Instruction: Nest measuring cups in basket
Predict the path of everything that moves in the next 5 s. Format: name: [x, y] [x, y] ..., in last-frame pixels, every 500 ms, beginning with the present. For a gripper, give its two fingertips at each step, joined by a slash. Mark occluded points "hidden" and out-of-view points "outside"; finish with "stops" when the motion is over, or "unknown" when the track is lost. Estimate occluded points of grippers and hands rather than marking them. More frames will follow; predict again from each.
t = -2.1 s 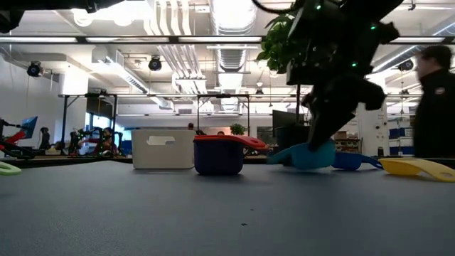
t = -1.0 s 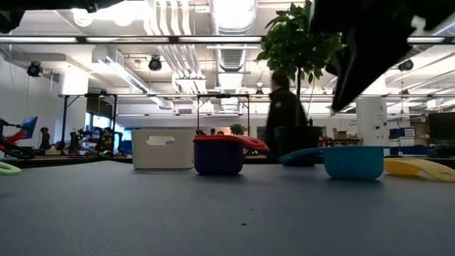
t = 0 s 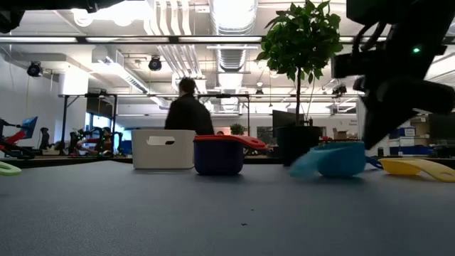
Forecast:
teal measuring cup: [334, 160] [330, 161] [330, 159] [328, 148] [326, 137] [294, 129] [255, 122] [227, 122] [224, 134] [226, 144] [226, 144]
robot's right gripper: [366, 148]/[366, 148] [343, 124]/[343, 124] [322, 126]/[322, 125] [325, 161]/[324, 157] [325, 150]/[325, 149] [258, 94]/[258, 94] [226, 112]/[226, 112] [221, 117]/[221, 117] [217, 116]/[219, 115] [242, 110]/[242, 110] [270, 145]/[270, 145]

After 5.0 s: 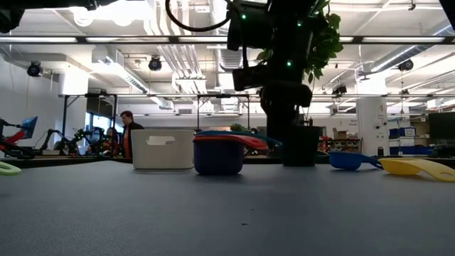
robot's left gripper: outside outside outside outside outside [117, 36]/[115, 33] outside outside outside outside outside
robot's right gripper: [270, 145]/[270, 145] [262, 140]/[262, 140] [259, 136]/[259, 136] [249, 102]/[249, 102] [219, 80]/[219, 80] [239, 44]/[239, 44] outside stops

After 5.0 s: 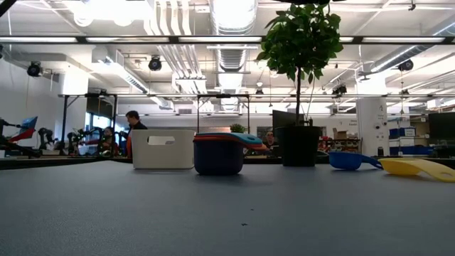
green measuring cup: hidden [10, 107] [141, 78] [169, 91] [197, 105] [221, 121] [224, 135] [225, 140] stops
robot's left gripper: outside outside [118, 83]/[118, 83] [186, 87]/[186, 87] [208, 108]/[208, 108] [206, 118]/[204, 118] [209, 114]/[205, 116] [187, 90]/[187, 90] [205, 97]/[205, 97] [222, 135]/[222, 135] [231, 144]/[231, 144]
robot's right gripper: outside outside outside outside outside outside outside [275, 33]/[275, 33] [272, 91]/[272, 91] [271, 129]/[271, 129] [262, 138]/[262, 138]

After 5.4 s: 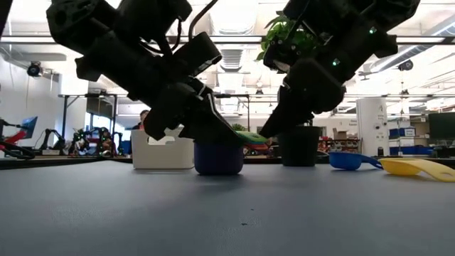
blue measuring cup: [351, 161] [351, 161] [351, 161] [351, 161] [351, 161] [351, 161] [351, 161] [347, 161] [343, 159] [341, 157] [336, 158]
robot's left gripper: [239, 142]/[239, 142] [240, 141]/[240, 141] [223, 94]/[223, 94] [185, 35]/[185, 35] [173, 25]/[173, 25] [172, 25]/[172, 25] stops
robot's right gripper: [259, 136]/[259, 136] [259, 135]/[259, 135] [276, 114]/[276, 114] [325, 117]/[325, 117] [343, 117]/[341, 117] [371, 144]/[360, 139] [362, 148]/[352, 142] [364, 161]/[354, 154] [358, 160]/[349, 154] [356, 159]/[352, 156] [325, 132]/[325, 131]

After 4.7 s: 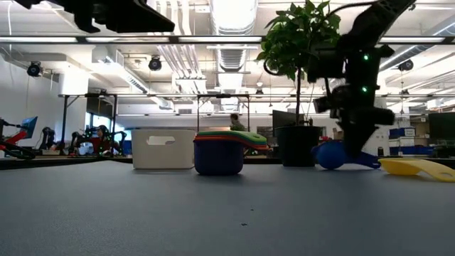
blue measuring cup: [341, 156] [333, 159] [333, 161] [332, 161] [331, 161] [329, 161] [329, 161] [322, 152] [295, 116] [255, 90] [236, 103]
robot's left gripper: [173, 28]/[173, 28] [166, 30]/[166, 30] [163, 29]/[163, 29] [164, 25]/[164, 25] [165, 24]/[165, 24] [165, 24]/[165, 24] [165, 24]/[165, 24] [165, 24]/[165, 24] [164, 25]/[164, 25] [157, 36]/[157, 36] [144, 43]/[144, 43]
robot's right gripper: [349, 153]/[347, 151] [306, 113]/[306, 113] [310, 120]/[308, 120] [337, 131]/[333, 128] [345, 151]/[338, 144] [340, 154]/[333, 149] [340, 168]/[333, 163] [335, 160]/[332, 157] [306, 123]/[307, 124] [263, 92]/[269, 96] [243, 105]/[253, 107]

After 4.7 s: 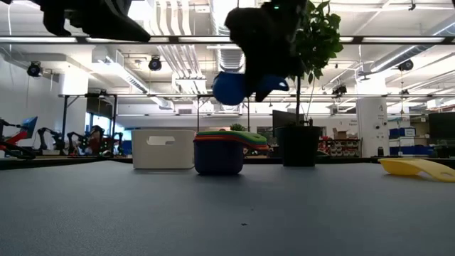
blue measuring cup: [242, 87] [234, 111] [227, 137] stops
robot's left gripper: [150, 38]/[150, 38] [144, 44]/[144, 44] [144, 44]/[144, 44] [149, 45]/[149, 45] [160, 55]/[160, 55] [195, 76]/[195, 76] [214, 109]/[214, 109] [231, 128]/[231, 128] [235, 136]/[235, 136] stops
robot's right gripper: [250, 95]/[259, 99] [245, 109]/[254, 111] [245, 109]/[254, 110] [265, 108]/[268, 107] [258, 113]/[258, 113] [258, 120]/[258, 120] [254, 125]/[254, 125] [254, 127]/[254, 127] [256, 141]/[256, 141] [256, 136]/[256, 136] [256, 131]/[256, 131]

